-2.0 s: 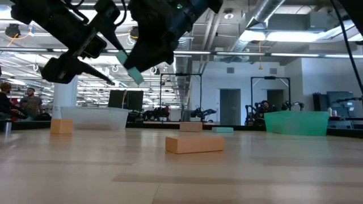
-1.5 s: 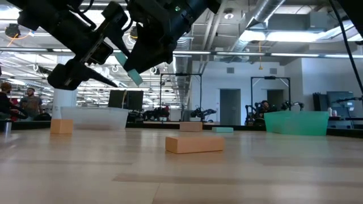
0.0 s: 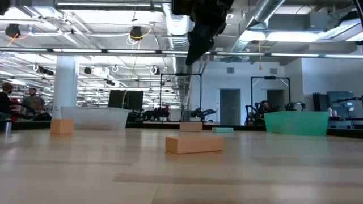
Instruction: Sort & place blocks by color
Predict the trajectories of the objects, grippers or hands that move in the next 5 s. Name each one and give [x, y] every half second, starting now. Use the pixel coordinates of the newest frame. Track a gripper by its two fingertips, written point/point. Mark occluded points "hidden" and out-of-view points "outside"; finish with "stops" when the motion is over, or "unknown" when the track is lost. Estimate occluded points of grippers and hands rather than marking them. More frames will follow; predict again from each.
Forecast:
pinkish tan block: [191, 127] [191, 127] [191, 127] [191, 127] [191, 127] [191, 127] [187, 127] [183, 127] stops
robot's left gripper: outside outside [34, 23]/[30, 1] [116, 39]/[121, 27] [136, 43]/[138, 33] [137, 43]/[139, 34] [137, 46]/[139, 37] [137, 47]/[139, 39] [131, 49]/[132, 41] [119, 43]/[118, 36] [113, 47]/[111, 39]
robot's right gripper: [191, 54]/[189, 64] [195, 62]/[194, 71] [198, 78]/[201, 83] [196, 104]/[199, 105] [194, 115]/[198, 116] [205, 123]/[207, 124] [193, 121]/[195, 123] [189, 116]/[190, 116] [195, 75]/[194, 84] [189, 49]/[183, 62] [199, 104]/[181, 108]

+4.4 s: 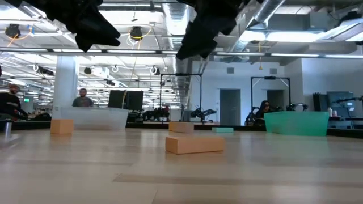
long orange block: [195, 144] [195, 144] [200, 128] [211, 94] [237, 75] [279, 90] hidden hidden hidden hidden hidden
robot's left gripper: [119, 44]/[119, 37] [114, 46]/[112, 39] [111, 48]/[108, 39] [111, 46]/[108, 38] [112, 46]/[111, 36] [118, 53]/[120, 45] [125, 55]/[128, 48] [122, 59]/[125, 51] [97, 83]/[102, 78] [69, 96]/[78, 93] [61, 108]/[76, 104]
robot's right gripper: [185, 45]/[180, 58] [194, 95]/[178, 101] [208, 160]/[186, 151] [203, 114]/[199, 116] [236, 64]/[237, 67] [279, 89]/[283, 89] [286, 104]/[294, 103] [285, 111]/[298, 110] [269, 92]/[281, 94] [254, 77]/[266, 83] [249, 74]/[259, 80]

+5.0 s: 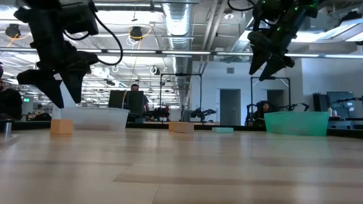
small orange block: [61, 126] [61, 126] [61, 126] [112, 92] [149, 27] [156, 5] [156, 2] [155, 1] [182, 12] [269, 76] [288, 101]
robot's left gripper: [62, 107]/[77, 103] [55, 122]/[72, 121] [57, 127]/[66, 127] [101, 104]/[107, 100] [155, 30]/[157, 22] [158, 7]/outside [157, 5]/outside [157, 3]/outside [150, 38]/[153, 19] [137, 62]/[143, 48] [137, 62]/[143, 48]
robot's right gripper: [249, 74]/[259, 80] [249, 74]/[259, 80] [250, 75]/[260, 80] [236, 58]/[241, 69] outside/[203, 4] outside outside outside [176, 7]/[176, 11] [269, 78]/[270, 78] [290, 107]/[293, 105]

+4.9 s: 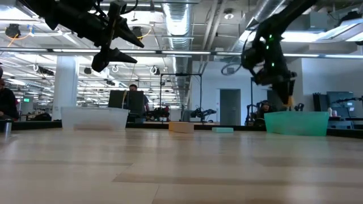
robot's left gripper: [137, 62]/[143, 48] [134, 65]/[141, 51] [134, 66]/[141, 52] [134, 66]/[141, 52] [131, 69]/[138, 56] [131, 70]/[137, 58] [130, 70]/[135, 58] [128, 72]/[134, 60] [129, 72]/[134, 60] [128, 72]/[133, 60] [147, 85]/[155, 76]
robot's right gripper: [288, 101]/[290, 100] [288, 119]/[292, 117] [285, 121]/[291, 119] [279, 118]/[289, 116] [253, 89]/[262, 90] [196, 85]/[207, 92] [178, 116]/[190, 120] [179, 109]/[192, 113] [180, 108]/[194, 112] [184, 107]/[195, 109] [223, 67]/[231, 69]

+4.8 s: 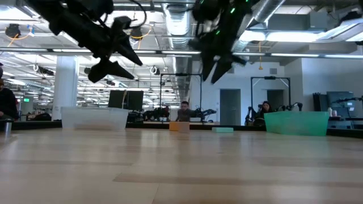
pinkish tan block: [184, 127] [184, 127] [184, 127] [184, 127] [184, 127] [184, 127] [184, 127] [184, 127] [181, 118] [157, 87] [117, 84]
robot's left gripper: [134, 78]/[141, 66] [172, 93]/[182, 86] [185, 111]/[197, 107] [183, 113]/[195, 108] [185, 114]/[196, 108] [182, 90]/[195, 87] [175, 102]/[195, 100] [173, 131]/[194, 131] [177, 128]/[186, 128] [158, 76]/[163, 76] [112, 84]/[117, 86]
robot's right gripper: [201, 84]/[210, 86] [236, 49]/[242, 52] [246, 46]/[249, 48] [244, 47]/[247, 49] [241, 46]/[245, 48] [240, 45]/[245, 48] [241, 44]/[245, 47] [245, 45]/[249, 48] [245, 45]/[249, 48] [243, 45]/[247, 48] [241, 43]/[245, 46]

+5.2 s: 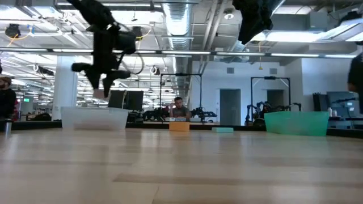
orange block: [179, 126] [179, 126] [179, 126] [179, 126] [179, 126] [179, 126] [179, 126] [188, 70] [196, 29] [198, 16] [197, 14]
robot's left gripper: [100, 96]/[105, 97] [79, 102]/[91, 105] [80, 100]/[97, 103] [145, 90]/[157, 83] [178, 101]/[176, 100] [181, 124]/[175, 124] [180, 128]/[177, 128] [183, 95]/[182, 93] [199, 25]/[196, 18] [199, 20]/[196, 12] [197, 16]/[194, 8]
robot's right gripper: [239, 41]/[243, 45] [238, 41]/[243, 44] [237, 40]/[242, 44] [238, 40]/[242, 44] [240, 40]/[245, 44] [251, 42]/[256, 46] [250, 42]/[255, 46] [259, 39]/[265, 43] [223, 10]/[224, 16] outside/[208, 3] [201, 14]/[195, 16]

